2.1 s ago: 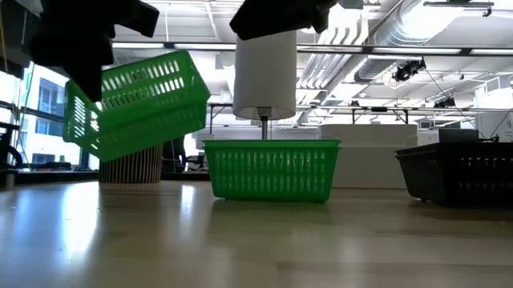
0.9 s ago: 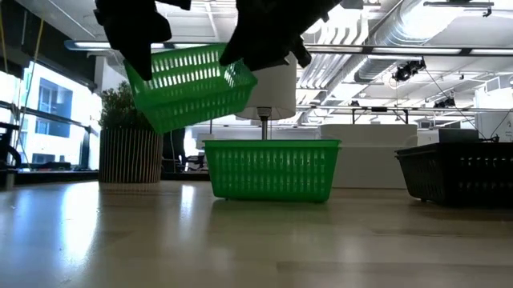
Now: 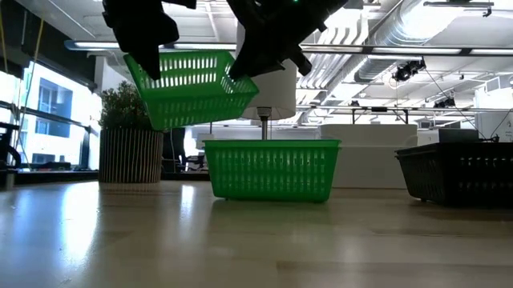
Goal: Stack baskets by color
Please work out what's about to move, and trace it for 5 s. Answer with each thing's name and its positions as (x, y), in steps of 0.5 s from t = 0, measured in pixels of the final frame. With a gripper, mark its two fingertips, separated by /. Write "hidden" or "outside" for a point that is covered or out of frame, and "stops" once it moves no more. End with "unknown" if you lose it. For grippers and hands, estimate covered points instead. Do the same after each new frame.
green plastic basket: (191, 89) (191, 90) (193, 91) (204, 93) (231, 86) (266, 51) (304, 64) (297, 70) (272, 93) (284, 122) (299, 140)
green plastic basket: (272, 170) (272, 170) (272, 170) (272, 170) (272, 170) (272, 170) (272, 170) (272, 170) (272, 170) (283, 170) (296, 170)
robot's left gripper: (157, 66)/(157, 66) (150, 72)/(150, 73) (149, 71)/(150, 75) (148, 43)/(148, 47) (138, 1)/(137, 1) outside outside (123, 2)/(120, 1) (112, 5)/(104, 3) (110, 1)/outside (110, 0)/outside
robot's right gripper: (231, 77)/(232, 77) (232, 77)/(232, 77) (233, 77)/(233, 77) (242, 89)/(242, 89) (264, 77)/(264, 77) (299, 45)/(299, 45) (345, 56)/(345, 56) (342, 68)/(342, 68) (321, 107)/(321, 107) (332, 121)/(332, 121) (349, 129)/(350, 129)

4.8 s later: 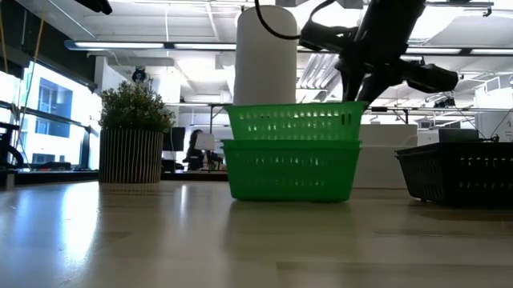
green plastic basket: (295, 133) (304, 152) (310, 163) stops
green plastic basket: (291, 170) (302, 170) (309, 170) stops
robot's left gripper: (109, 0)/outside (110, 0)/outside (109, 0)/outside (105, 2)/outside (97, 3)/outside stops
robot's right gripper: (343, 126)/(343, 126) (350, 129)/(362, 133) (365, 103)/(379, 109) (419, 66)/(425, 80) outside outside outside outside outside outside outside

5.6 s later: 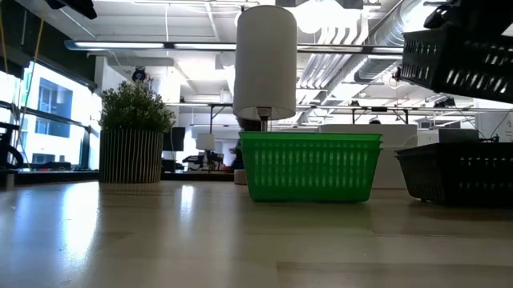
black plastic basket: (471, 65) (468, 70) (463, 81) (461, 67) (464, 71) (468, 96) (470, 127) (470, 143) (469, 160) (469, 166) (469, 166)
robot's left gripper: (94, 3)/outside (94, 3)/outside (93, 3)/outside (93, 3)/outside (93, 3)/outside (93, 3)/outside (93, 3)/outside (93, 3)/outside (93, 3)/outside (102, 19)/(98, 10) outside
robot's right gripper: (468, 66)/(468, 66) (459, 73)/(459, 73) (452, 81)/(452, 81) (445, 68)/(445, 68) (449, 78)/(449, 78) (459, 102)/(459, 102) (463, 130)/(463, 130) (469, 141)/(468, 141) (477, 125)/(465, 130) (430, 47)/(423, 56) (434, 38)/(423, 49)

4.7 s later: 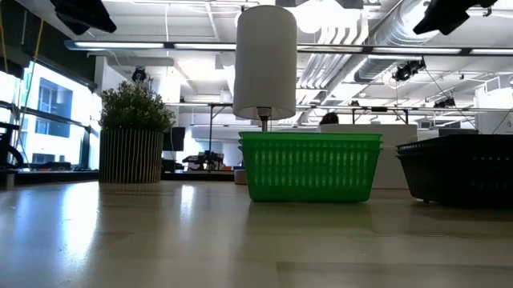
robot's left gripper: (114, 15)/(108, 4) (109, 4)/outside (98, 26)/(83, 13) (91, 23)/(75, 14) (81, 20)/(62, 11) stops
robot's right gripper: (425, 22)/(417, 32) (442, 59)/(430, 69) (449, 48)/(435, 60) (456, 3)/(441, 16) outside/(471, 6) (506, 4)/(476, 21) (503, 13)/(474, 29) stops

